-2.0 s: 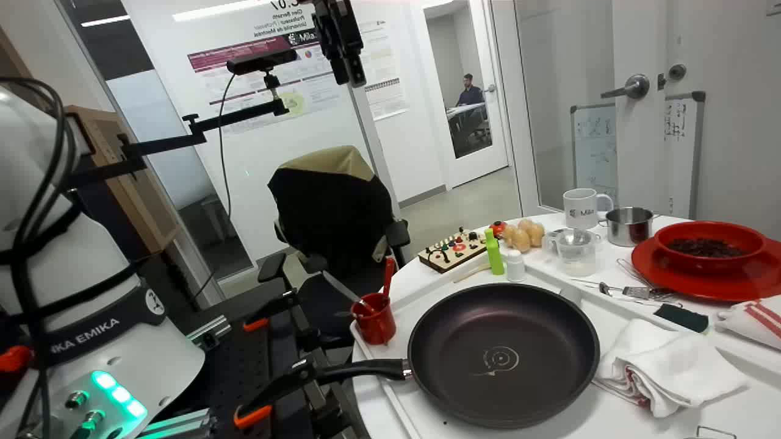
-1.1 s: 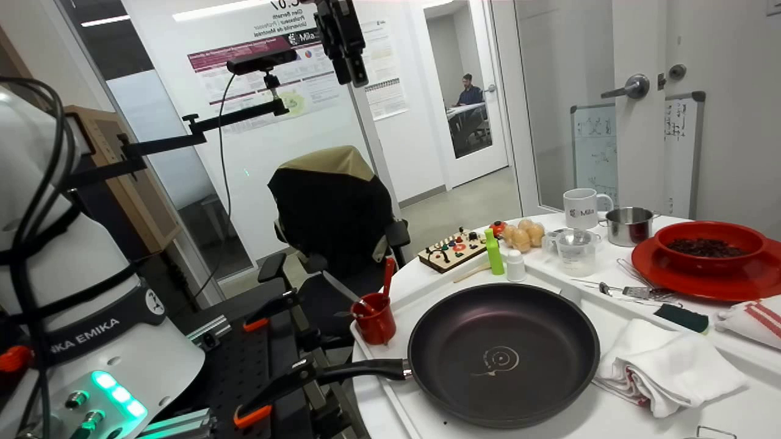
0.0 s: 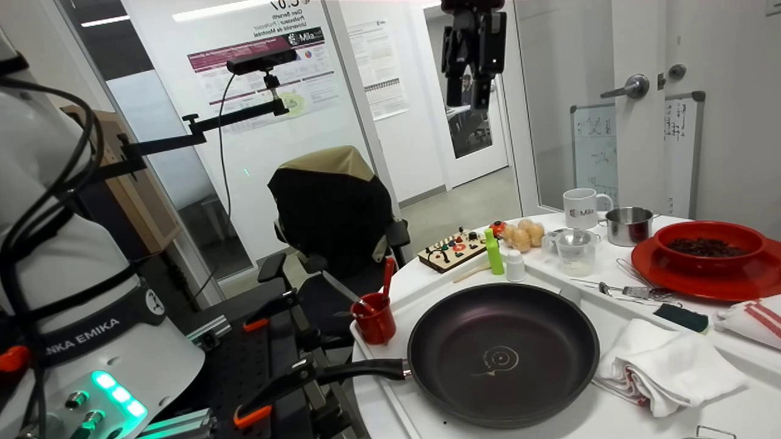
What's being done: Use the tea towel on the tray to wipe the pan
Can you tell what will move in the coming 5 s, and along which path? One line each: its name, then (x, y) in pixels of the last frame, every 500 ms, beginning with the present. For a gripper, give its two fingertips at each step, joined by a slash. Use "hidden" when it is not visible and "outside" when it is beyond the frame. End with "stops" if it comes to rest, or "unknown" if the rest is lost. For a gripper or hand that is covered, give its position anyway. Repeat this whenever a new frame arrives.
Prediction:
gripper: (483, 115)/(458, 109) (574, 103)/(524, 113) (595, 86)/(544, 98) (633, 104)/(573, 114) (684, 188)/(607, 184) (732, 237)/(644, 228) (740, 233)/(650, 225) (698, 312)/(620, 290) (700, 350)/(625, 324) (707, 367)/(634, 341) (705, 386)/(641, 363)

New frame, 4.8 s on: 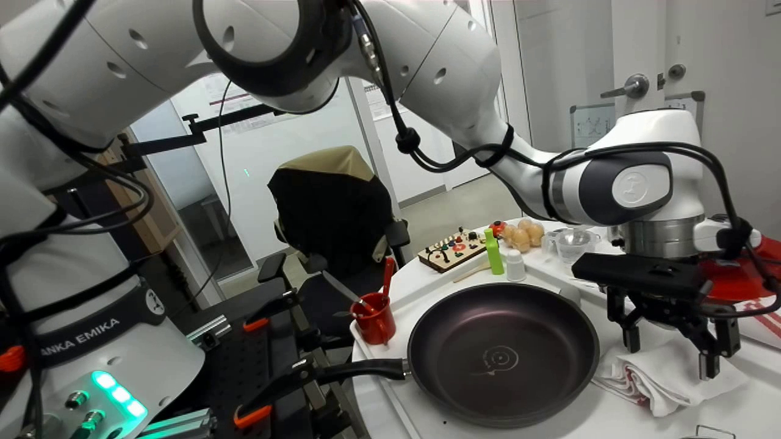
white tea towel with red stripes: (665, 367) (666, 371) (675, 350) (678, 321) (644, 279) (584, 294) (536, 310) (532, 312) (534, 314) (534, 323) (513, 325)
gripper: (707, 379)/(638, 355) (694, 387)/(653, 372) (688, 370)/(675, 366) (694, 319)/(681, 315) (657, 275)/(645, 272) (595, 295)/(585, 292) (544, 310)/(534, 308) (539, 305)/(531, 303) (542, 309)/(534, 308) (544, 321)/(535, 319) (518, 323)/(510, 321)

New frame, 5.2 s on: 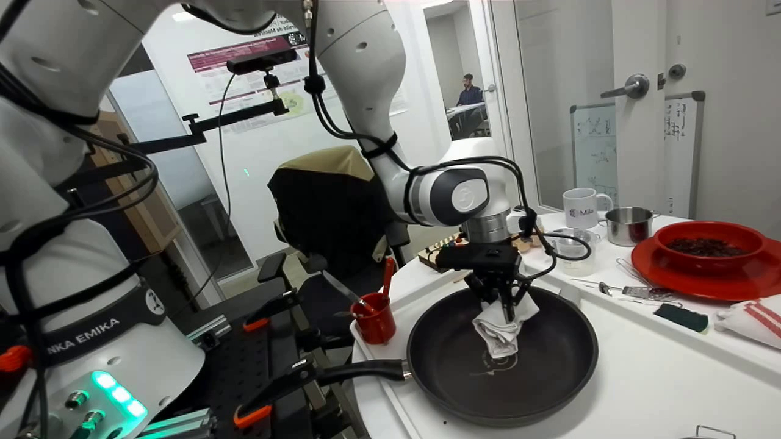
white tea towel with red stripes: (503, 323) (480, 325) (481, 347) (483, 370) (496, 379) (496, 377) (481, 368) (464, 362) (458, 351) (470, 332) (498, 325)
gripper: (509, 321)/(501, 320) (484, 323)/(476, 323) (473, 341)/(465, 340) (486, 372)/(478, 371) (511, 382)/(502, 381) (508, 379)/(499, 378) (490, 365)/(482, 366) (473, 358)/(465, 359) (464, 348)/(456, 349) (478, 324)/(470, 326) (506, 317)/(499, 320)

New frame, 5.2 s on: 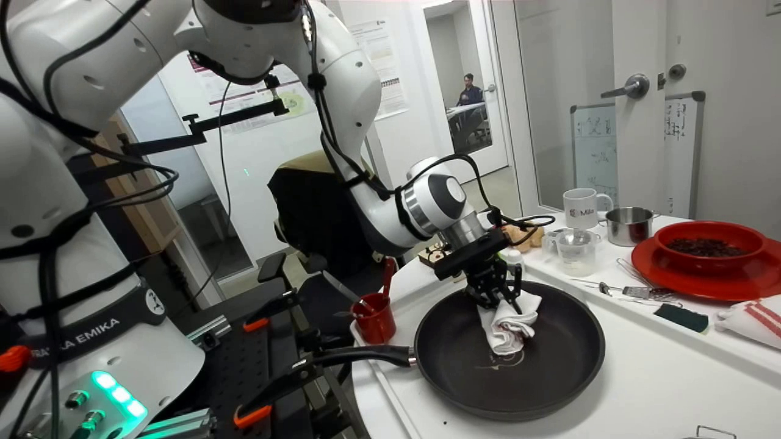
white tea towel with red stripes: (509, 322) (532, 323) (557, 338) (559, 359) (537, 374) (494, 376) (462, 366) (455, 353) (464, 337) (484, 323) (515, 318)
gripper: (518, 317)/(511, 320) (540, 318)/(533, 322) (568, 328)/(561, 333) (568, 355)/(560, 360) (546, 377)/(538, 382) (502, 378)/(494, 382) (469, 366)/(461, 369) (457, 355)/(449, 357) (471, 329)/(464, 331) (492, 315)/(485, 318) (523, 305)/(516, 309)

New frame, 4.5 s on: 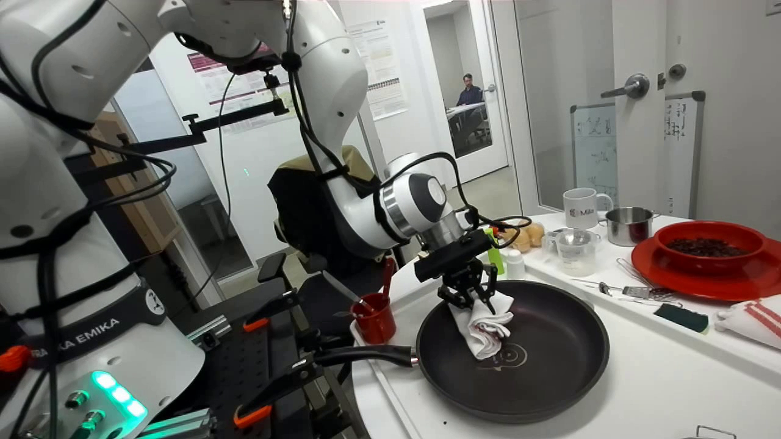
white tea towel with red stripes: (482, 323) (513, 319) (543, 316) (561, 330) (559, 343) (538, 350) (510, 355) (485, 356) (465, 350) (470, 351) (502, 359)
gripper: (490, 316)/(483, 319) (521, 306)/(514, 309) (549, 305)/(542, 309) (572, 318)/(564, 322) (567, 330)/(559, 335) (549, 347)/(541, 352) (519, 354)/(512, 359) (491, 345)/(485, 350) (473, 340)/(466, 344) (472, 342)/(465, 346) (509, 348)/(501, 351)

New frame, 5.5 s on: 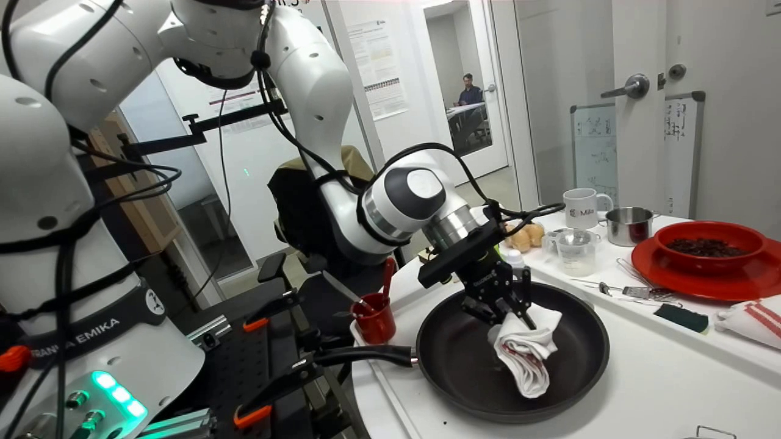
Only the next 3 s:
white tea towel with red stripes: (525, 348) (546, 317) (531, 299) (471, 284) (426, 277) (423, 280) (433, 291)
gripper: (532, 336)/(523, 340) (557, 306)/(549, 310) (538, 289)/(530, 292) (464, 272)/(458, 274) (429, 270)/(424, 272) (426, 273)/(420, 274) (439, 275)/(422, 279)

